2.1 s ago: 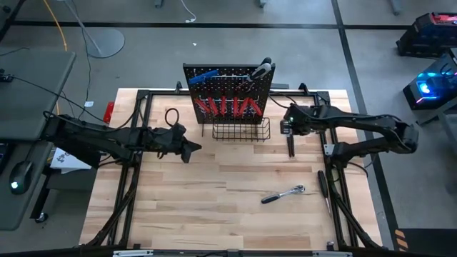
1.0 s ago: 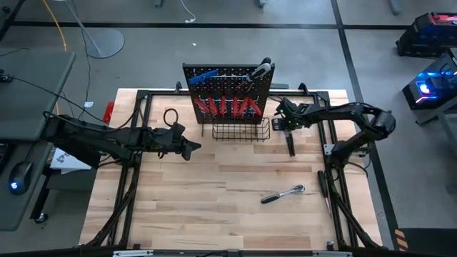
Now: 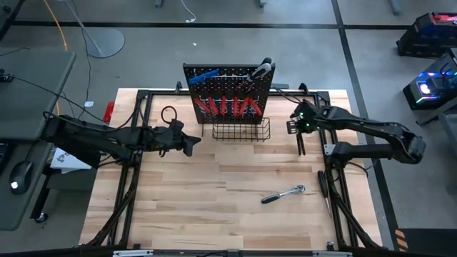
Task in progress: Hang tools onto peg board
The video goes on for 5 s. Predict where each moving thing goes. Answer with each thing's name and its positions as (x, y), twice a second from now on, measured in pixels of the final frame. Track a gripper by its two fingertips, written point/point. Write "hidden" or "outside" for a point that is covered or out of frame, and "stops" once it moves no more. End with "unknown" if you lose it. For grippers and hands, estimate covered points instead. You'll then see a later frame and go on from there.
black pegboard with wire basket: (230, 99) (230, 99) (230, 99) (230, 99) (221, 94) (220, 93) stops
black-handled ratchet wrench: (283, 194) (283, 194) (283, 194) (283, 194) (283, 194) (283, 194) (283, 194) (283, 194) (283, 194) (284, 192) (288, 182)
robot's left gripper: (200, 140)/(200, 140) (200, 139)/(200, 139) (199, 139)/(199, 139) (196, 144)/(196, 144) (183, 135)/(183, 135) (183, 136)/(183, 136) (181, 143)/(181, 143) (180, 150)/(180, 150) (183, 154)/(183, 154) (185, 154)/(185, 154) (203, 158)/(203, 158)
robot's right gripper: (297, 128)/(297, 128) (294, 133)/(294, 133) (279, 131)/(279, 131) (259, 131)/(259, 131) (237, 127)/(237, 127) (226, 126)/(228, 118) (244, 153)/(245, 143) (272, 197)/(281, 194) (283, 194)/(293, 197) (284, 193)/(294, 197) (282, 181)/(292, 180)

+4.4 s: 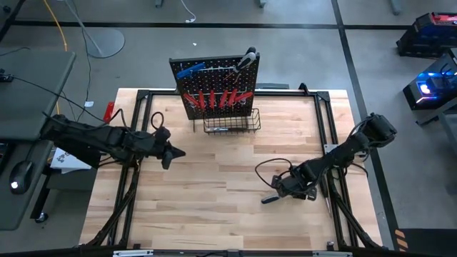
black-handled ratchet wrench: (283, 194) (287, 184) (291, 175) (285, 157) (272, 134) (260, 116) (252, 115) (249, 116) (248, 113) (235, 113) (223, 113)
robot's left gripper: (185, 154)/(185, 154) (198, 157)/(198, 157) (218, 167)/(218, 167) (191, 137)/(191, 137) (178, 126)/(178, 126) (190, 143)/(190, 143) (196, 150)/(196, 150) (195, 133)/(195, 133) (197, 124)/(197, 125) (212, 111)/(214, 118) (218, 103)/(222, 114)
robot's right gripper: (283, 194)/(292, 197) (283, 184)/(293, 185) (282, 170)/(289, 166) (289, 169)/(289, 168) (264, 130)/(265, 130) (257, 106)/(258, 105) (249, 105)/(250, 104) (244, 108)/(244, 107) (248, 107)/(248, 106) (227, 109)/(227, 107) (216, 110)/(217, 109)

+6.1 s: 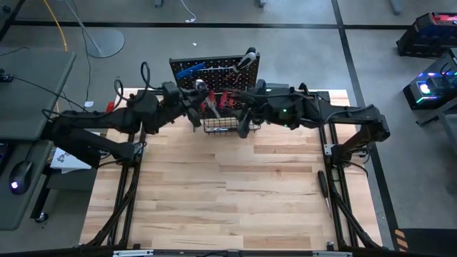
black-handled ratchet wrench: (211, 104) (214, 92) (216, 80) (217, 103) (223, 123) (232, 124) stops
robot's left gripper: (207, 89)/(208, 91) (215, 74)/(217, 76) (222, 72)/(224, 74) (228, 78)/(229, 80) (228, 129)/(229, 131) (245, 126)/(245, 129) (240, 123)/(240, 125) (241, 118)/(242, 130) (233, 138)/(235, 152) (215, 164)/(220, 175) (215, 165)/(217, 177)
robot's right gripper: (224, 108)/(229, 98) (244, 99)/(251, 89) (245, 100)/(253, 90) (246, 100)/(254, 89) (255, 98)/(263, 88) (266, 95)/(274, 86) (266, 101)/(274, 91) (266, 105)/(274, 95) (269, 135)/(273, 125) (307, 187)/(314, 180) (313, 182)/(323, 178)

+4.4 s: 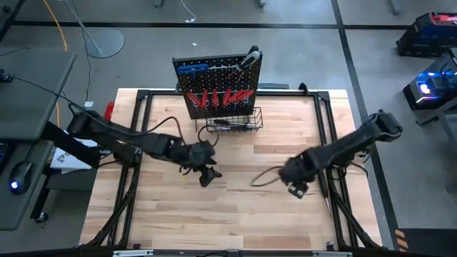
black-handled screwdriver: (325, 191) (324, 191) (321, 191) (316, 190) (277, 144) (238, 98) (228, 70) (231, 61) stops
robot's left gripper: (217, 163)/(221, 174) (215, 166)/(217, 178) (216, 158)/(220, 170) (219, 155)/(223, 165) (183, 105)/(187, 115) (178, 104)/(181, 116) (177, 101)/(181, 113) (175, 97)/(180, 108) (180, 100)/(186, 110) (180, 100)/(186, 110) (177, 97)/(183, 107)
robot's right gripper: (298, 187)/(303, 178) (313, 183)/(323, 179) (311, 178)/(321, 175) (311, 181)/(315, 180) (252, 161)/(255, 160) (236, 66)/(240, 63) (224, 56)/(228, 54) (228, 46)/(233, 44) (224, 47)/(228, 45) (219, 56)/(230, 49) (224, 50)/(237, 42)

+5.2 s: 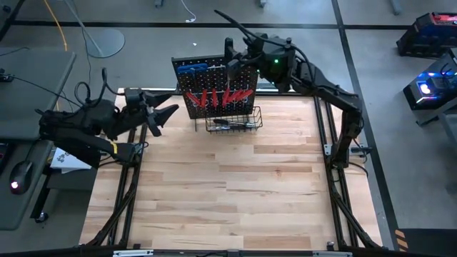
robot's left gripper: (173, 94)/(179, 105) (168, 91)/(173, 101) (180, 119)/(180, 119) (178, 132)/(178, 132) (180, 137)/(180, 137) (181, 138)/(181, 138) (183, 139)/(182, 139) (183, 140)/(183, 140) stops
robot's right gripper: (229, 48)/(242, 40) (238, 48)/(251, 40) (239, 126)/(239, 125) (252, 136)/(252, 136) (268, 146)/(268, 146) (261, 144)/(261, 144) (272, 151)/(272, 151) (276, 158)/(276, 158) (281, 152)/(281, 152) (287, 146)/(287, 146) (287, 148)/(287, 148)

